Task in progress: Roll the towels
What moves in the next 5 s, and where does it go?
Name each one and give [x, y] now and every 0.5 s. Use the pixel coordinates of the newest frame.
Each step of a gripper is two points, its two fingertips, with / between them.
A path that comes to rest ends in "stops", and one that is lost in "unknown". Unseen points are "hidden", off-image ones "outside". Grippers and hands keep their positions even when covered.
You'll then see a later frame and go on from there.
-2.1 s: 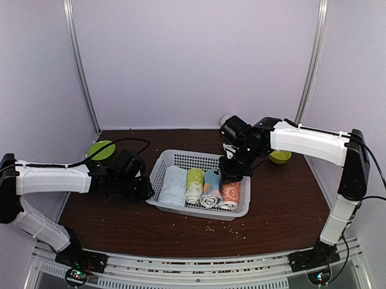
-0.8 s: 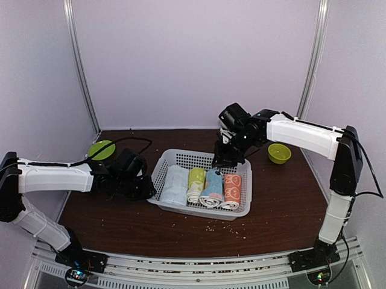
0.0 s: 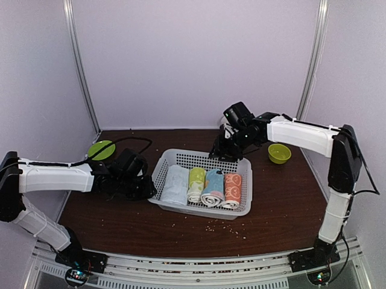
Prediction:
robot's left gripper: [153, 193]/[156, 193] [147, 196]/[157, 194] [129, 183]/[148, 180] [144, 176]/[154, 175] [154, 174]/[154, 174] [157, 178]/[159, 177] stops
robot's right gripper: [210, 156]/[218, 159] [242, 179]/[255, 184] [247, 183]/[260, 188] [245, 186]/[251, 187] [246, 177]/[249, 178] [245, 170]/[259, 171] [217, 170]/[223, 170] [202, 188]/[205, 188] [208, 191]/[213, 191] [231, 184]/[235, 185] [226, 197]/[227, 197]

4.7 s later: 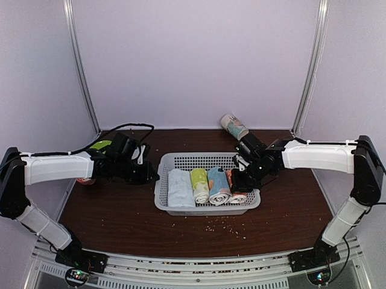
white plastic basket: [207, 183] [207, 183] [207, 183] [207, 183] [207, 183] [208, 184] [208, 184] [202, 180] [195, 172] [187, 162] [186, 161]
orange patterned rolled towel: [236, 187] [236, 187] [236, 187] [237, 187] [237, 186] [237, 186] [237, 186] [231, 182] [223, 174] [215, 163] [215, 163]
blue patterned rolled towel: [219, 186] [218, 186] [218, 186] [218, 186] [218, 186] [219, 186] [219, 186] [213, 182] [205, 174] [197, 162] [197, 162]
green and white rolled towel: [200, 185] [200, 185] [200, 185] [200, 185] [200, 185] [200, 186] [200, 186] [195, 182] [188, 174] [181, 163] [181, 163]
pale blue towel: [181, 188] [181, 188] [181, 188] [181, 188] [181, 188] [181, 188] [181, 188] [176, 184] [170, 176] [164, 163] [163, 163]
robot's left gripper: [157, 179]/[159, 179] [157, 179]/[159, 179] [157, 179]/[159, 179] [157, 179]/[159, 179] [155, 181]/[160, 180] [145, 184]/[158, 182] [134, 184]/[149, 181] [125, 187]/[140, 183] [122, 190]/[138, 185] [118, 182]/[134, 179] [100, 137]/[123, 132]
robot's right gripper: [232, 191]/[233, 191] [225, 194]/[227, 194] [231, 185]/[234, 185] [239, 189]/[241, 189] [234, 171]/[244, 171] [253, 180]/[266, 183] [251, 189]/[258, 192] [244, 185]/[247, 187] [234, 173]/[236, 175] [222, 158]/[237, 164] [279, 131]/[299, 141]

